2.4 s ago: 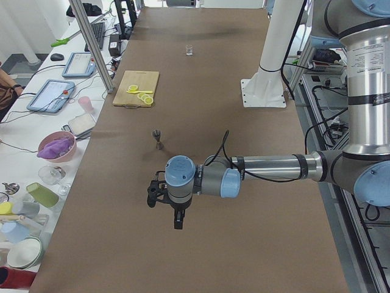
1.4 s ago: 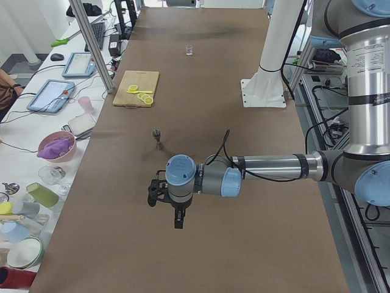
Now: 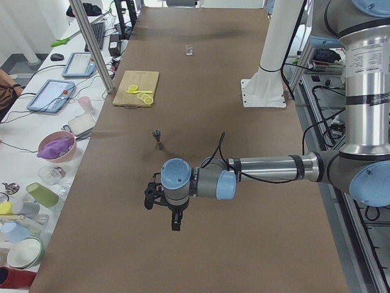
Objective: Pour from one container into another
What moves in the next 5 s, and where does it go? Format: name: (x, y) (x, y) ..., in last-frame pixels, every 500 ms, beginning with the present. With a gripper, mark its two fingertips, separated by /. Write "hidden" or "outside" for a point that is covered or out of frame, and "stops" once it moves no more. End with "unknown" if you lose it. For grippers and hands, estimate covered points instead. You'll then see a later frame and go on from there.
robot's left gripper: (178, 225)/(181, 202) (176, 220)/(179, 198) (170, 201)/(173, 180) (173, 169)/(175, 151) (180, 153)/(183, 135) (192, 147)/(194, 131) (197, 140)/(200, 126) (199, 136)/(204, 124) (196, 132)/(201, 120) (183, 132)/(187, 120) (172, 136)/(175, 125)
robot's right gripper: (197, 8)/(195, 3) (199, 9)/(194, 6) (201, 11)/(194, 10) (202, 10)/(194, 10) (201, 11)/(193, 11) (197, 13)/(188, 12) (192, 13)/(183, 12) (194, 12)/(185, 13) (193, 10)/(184, 12) (191, 8)/(183, 10) (190, 5)/(183, 7)

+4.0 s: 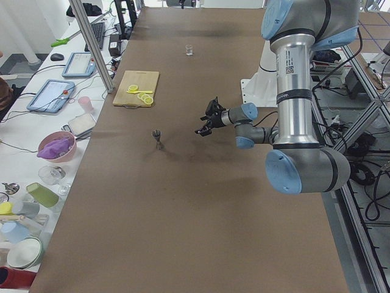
robot's left gripper: (196, 132)/(201, 120) (183, 132)/(187, 121) (171, 136)/(175, 125) (168, 139)/(171, 127) (165, 142)/(168, 132) (161, 143)/(163, 132) (159, 144)/(161, 135) (158, 143)/(160, 133) (159, 144)/(160, 135) stops
robot's right gripper: (193, 10)/(184, 12) (191, 8)/(183, 10) (190, 5)/(184, 7) (190, 8)/(185, 8) (191, 11)/(187, 9) (191, 15)/(187, 10) (192, 21)/(189, 17) (193, 26)/(192, 22) (195, 32)/(193, 28) (194, 35)/(192, 30) (193, 35)/(189, 31)

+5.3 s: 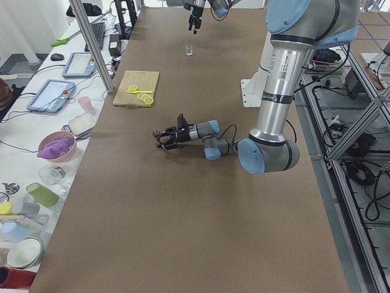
robot's right gripper: (195, 36)/(190, 33) (201, 38)/(194, 35) (201, 39)/(193, 35) (197, 42)/(189, 38) (194, 43)/(186, 39) (194, 43)/(186, 39) (194, 44)/(186, 40) (195, 46)/(186, 42) (194, 49)/(186, 45) (193, 51)/(185, 47) (193, 52)/(185, 48)

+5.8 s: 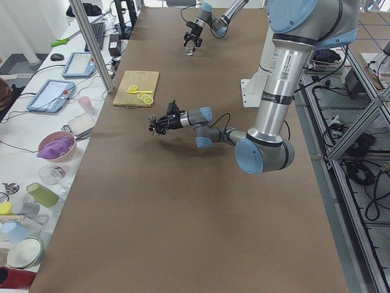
steel jigger: (154, 125) (160, 113) (167, 100) (175, 93) (184, 86) (189, 79) (191, 74) (193, 70) (196, 67) (197, 63) (197, 60)
robot's left gripper: (150, 130)/(150, 127) (153, 117)/(155, 115) (162, 104)/(164, 103) (170, 94)/(173, 93) (184, 87)/(186, 85) (187, 82)/(190, 81) (189, 78)/(192, 76) (193, 76)/(196, 74) (193, 69)/(196, 68) (195, 66)/(198, 65) (196, 64)/(199, 63)

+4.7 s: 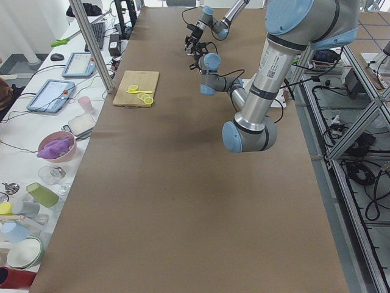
small clear glass: (189, 50) (189, 50) (189, 50) (189, 49) (189, 45) (187, 41) (186, 37) (185, 35) (185, 33) stops
robot's left gripper: (195, 65)/(198, 64) (196, 62)/(199, 61) (196, 59)/(199, 58) stops
robot's right gripper: (191, 56)/(186, 53) (191, 56)/(186, 53) (191, 56)/(186, 53) (191, 55)/(187, 52) (192, 53)/(188, 50) (192, 49)/(187, 46) (189, 42)/(183, 41) (188, 41)/(182, 39) (188, 40)/(183, 39) (189, 38)/(183, 37) (188, 36)/(182, 35)

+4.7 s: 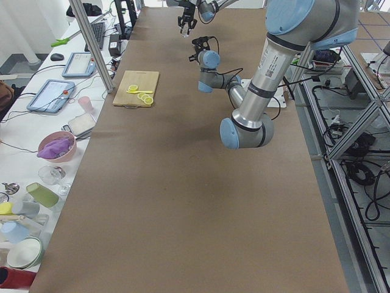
small clear glass: (185, 31) (183, 30) (180, 30) (179, 30) (181, 31) (183, 32) (188, 33) (192, 34) stops
robot's right gripper: (188, 37)/(182, 36) (189, 36)/(182, 35) (185, 36)/(178, 35) (182, 35)/(175, 34) (184, 35)/(176, 34) (188, 38)/(180, 37) (192, 39)/(184, 39) (196, 41)/(188, 41) stops

